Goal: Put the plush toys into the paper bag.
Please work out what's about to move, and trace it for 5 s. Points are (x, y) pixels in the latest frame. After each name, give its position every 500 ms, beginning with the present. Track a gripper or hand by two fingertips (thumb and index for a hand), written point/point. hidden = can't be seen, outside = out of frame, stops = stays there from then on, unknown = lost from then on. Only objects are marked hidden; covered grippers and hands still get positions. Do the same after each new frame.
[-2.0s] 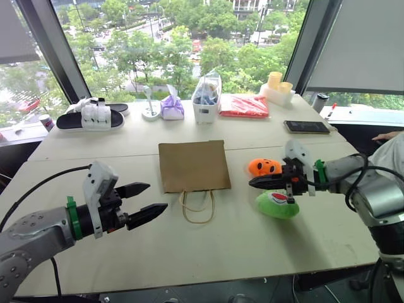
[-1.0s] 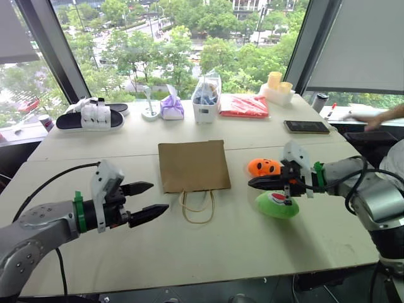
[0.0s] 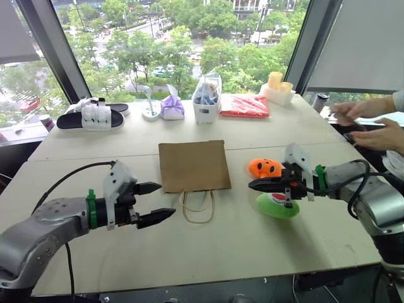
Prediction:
brown paper bag: (194, 167) (194, 167) (194, 166) (192, 164) (190, 163) (192, 166) (195, 169) (196, 169) (197, 171) (188, 172) (188, 175)
green plush toy: (277, 204) (277, 204) (277, 204) (277, 204) (277, 204) (277, 205) (277, 206) (273, 201) (214, 189) (184, 182) (184, 185)
black smartphone: (352, 126) hidden hidden hidden (396, 128) (396, 125) (396, 127) (401, 124) (402, 125) (401, 125) (399, 127)
left gripper: (162, 186)/(176, 210) (174, 186)/(182, 213) (191, 187)/(192, 189) (185, 146)/(185, 148) (175, 104)/(176, 107) (179, 126)/(180, 128) (185, 148)/(186, 150) (185, 149)/(186, 151) (192, 150)/(192, 152) (194, 151)/(194, 153) (189, 155)/(189, 156)
right gripper: (249, 184)/(248, 186) (248, 189)/(247, 191) (244, 202)/(243, 204) (214, 194)/(213, 196) (187, 185)/(186, 187) (225, 192)/(218, 200) (271, 200)/(257, 215) (274, 197)/(267, 205) (215, 186)/(210, 192) (180, 177)/(174, 183) (207, 160)/(201, 183)
hand on the left: (347, 117)/(335, 115) (401, 131)/(403, 128) (398, 129)/(403, 128) (394, 126)/(398, 130) (391, 124)/(394, 133) (390, 121)/(395, 131) (391, 123)/(397, 133) (397, 124)/(402, 131) (397, 125)/(403, 132) (395, 125)/(402, 131) (392, 124)/(399, 131)
hand on the right: (374, 122)/(350, 133) (399, 122)/(397, 128) (398, 122)/(395, 126) outside outside outside outside outside outside outside outside

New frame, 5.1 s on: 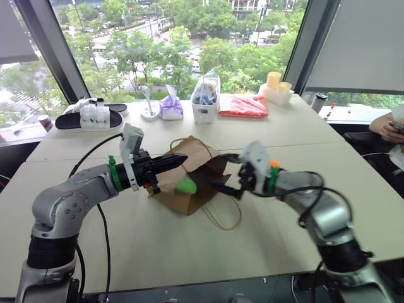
brown paper bag: (188, 175) (188, 177) (188, 177) (188, 177) (187, 177) (186, 177) (184, 176) (183, 177) (188, 171) (193, 164) (197, 160)
orange plush toy: (264, 169) (263, 169) (263, 169) (243, 169) (220, 172) (198, 175) (194, 175) (193, 175) (195, 169) (198, 161) (201, 156)
left gripper: (187, 155)/(188, 157) (188, 157)/(189, 159) (188, 158)/(189, 160) (188, 156)/(189, 158) (188, 155)/(188, 156) (187, 153)/(188, 155) (186, 152)/(187, 154) (187, 152)/(187, 154) (178, 153)/(183, 156) (167, 153)/(177, 159) (158, 156)/(176, 167)
right gripper: (215, 157)/(210, 184) (244, 153)/(230, 171) (260, 158)/(247, 167) (242, 160)/(232, 168) (221, 162)/(208, 172) (201, 164)/(184, 177) (221, 179)/(211, 192) (225, 196)/(223, 199) (225, 176)/(221, 180) (225, 151)/(218, 158) (233, 128)/(221, 140)
hand on the left: (391, 124)/(398, 131) (392, 125)/(399, 132) (397, 126)/(402, 132) (400, 128)/(403, 135) stops

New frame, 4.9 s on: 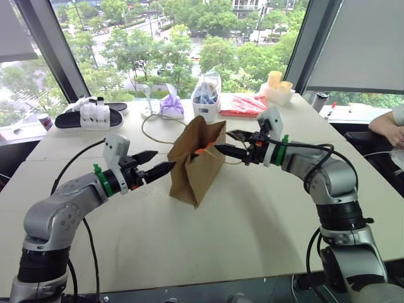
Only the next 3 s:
brown paper bag: (197, 160) (197, 160) (196, 160) (198, 161) (202, 163) (212, 170) (215, 182)
left gripper: (158, 152)/(175, 162) (160, 172)/(176, 187) (170, 168)/(188, 184) (196, 165)/(203, 169) (193, 162)/(196, 163) (189, 161)/(194, 173) (179, 164)/(187, 189)
right gripper: (226, 133)/(214, 146) (263, 111)/(248, 115) (223, 165)/(221, 167) (205, 170)/(203, 172) (227, 171)/(225, 173) (260, 184)/(258, 186) (280, 196)/(278, 198)

